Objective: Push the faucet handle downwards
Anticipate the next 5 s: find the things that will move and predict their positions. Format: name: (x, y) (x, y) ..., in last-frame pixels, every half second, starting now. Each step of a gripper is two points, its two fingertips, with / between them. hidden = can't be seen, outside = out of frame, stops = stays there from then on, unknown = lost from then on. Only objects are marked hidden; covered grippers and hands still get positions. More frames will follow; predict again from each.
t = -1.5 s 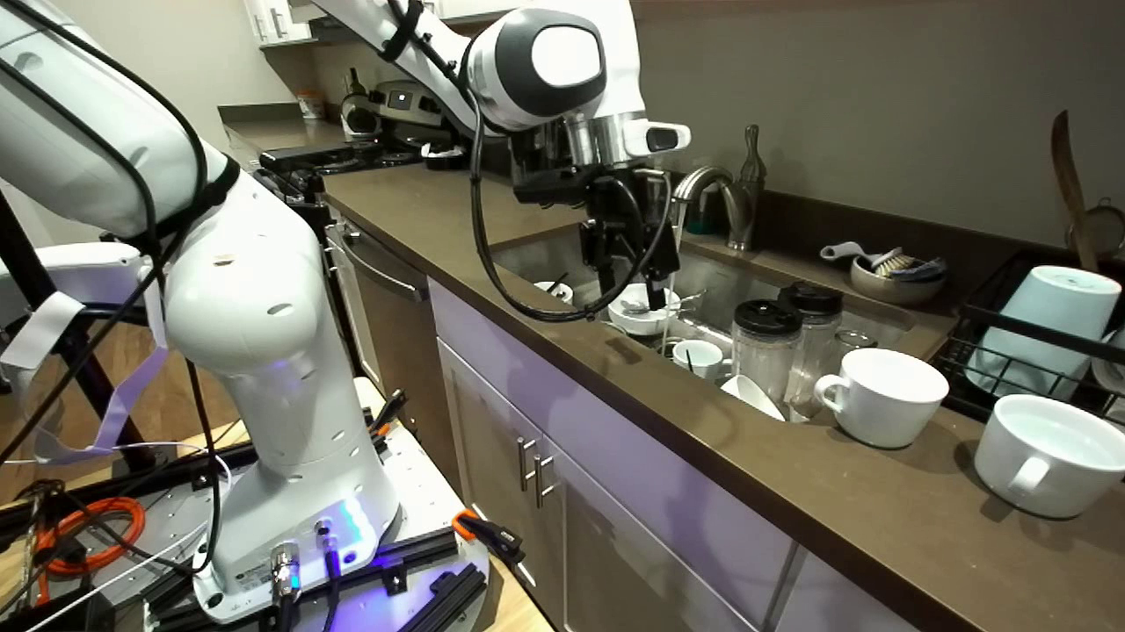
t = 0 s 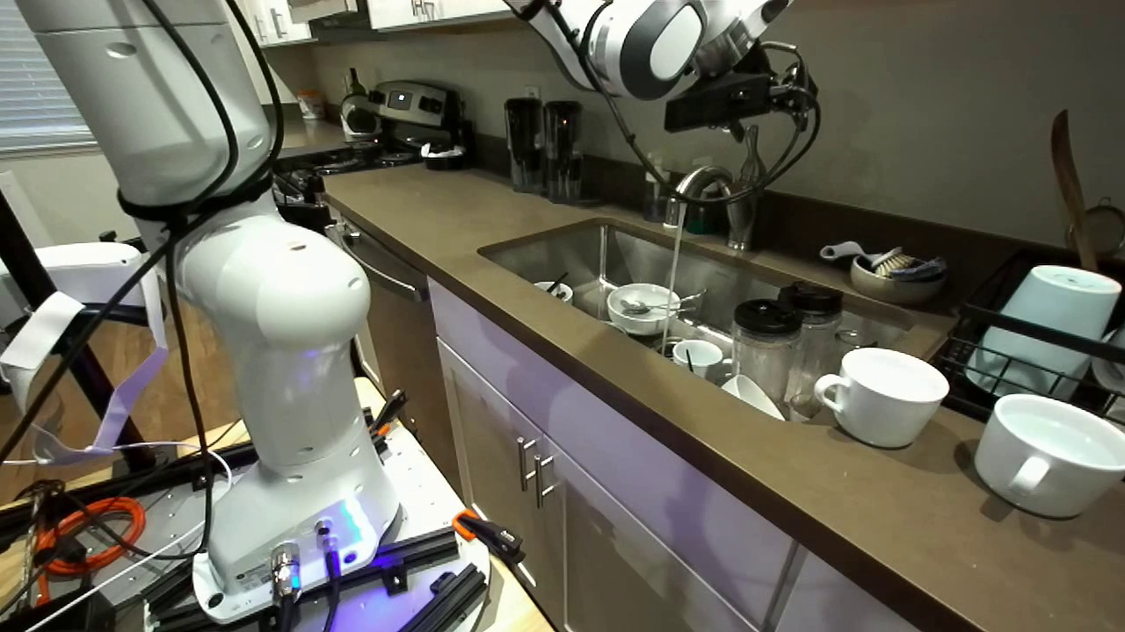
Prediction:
gripper: (801, 128)/(744, 138) (820, 96)/(763, 113) (819, 99)/(763, 116) (821, 90)/(765, 113) (813, 71)/(760, 96) (779, 82)/(749, 96) (778, 98)/(773, 100) (770, 102)/(767, 103) (781, 111)/(778, 112) (773, 120)/(771, 121) (767, 127)/(764, 128)

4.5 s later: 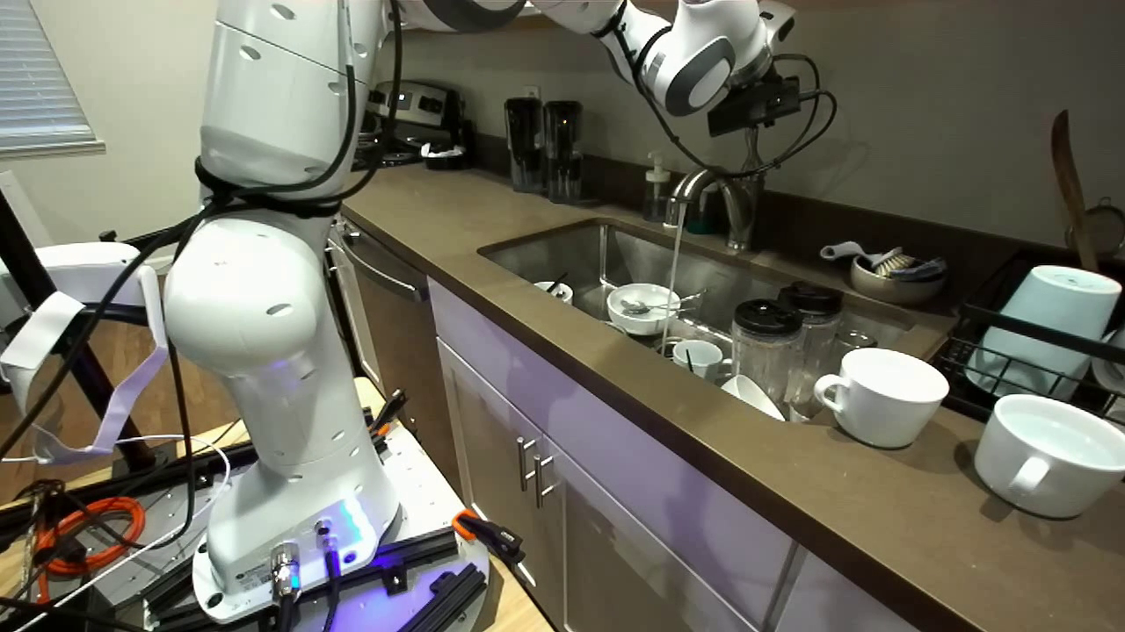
gripper: (772, 121)/(769, 122) (767, 127)/(764, 128) (766, 128)/(764, 128) (753, 132)/(750, 132) (742, 135)/(739, 136) (755, 118)/(752, 119) (772, 107)/(769, 108) (776, 115)/(774, 116) (773, 126)/(771, 126) (765, 130)/(763, 131) (753, 137)/(751, 137)

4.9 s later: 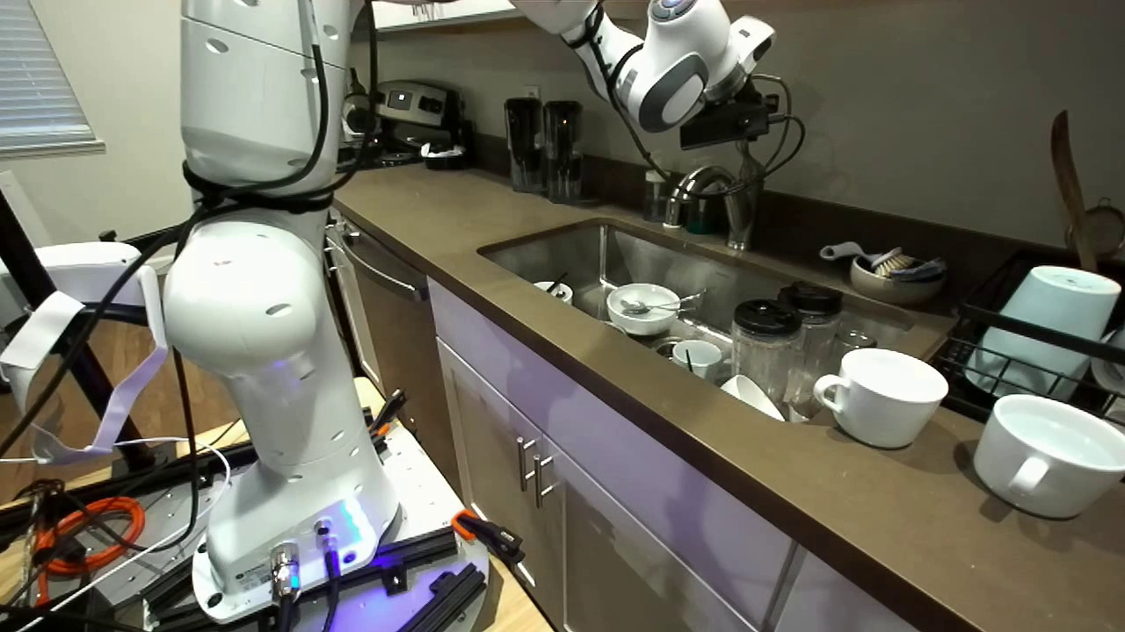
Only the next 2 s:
gripper: (755, 136)/(752, 137) (748, 133)/(745, 133) (755, 131)/(752, 132) (741, 157)/(739, 157) (729, 173)/(727, 174)

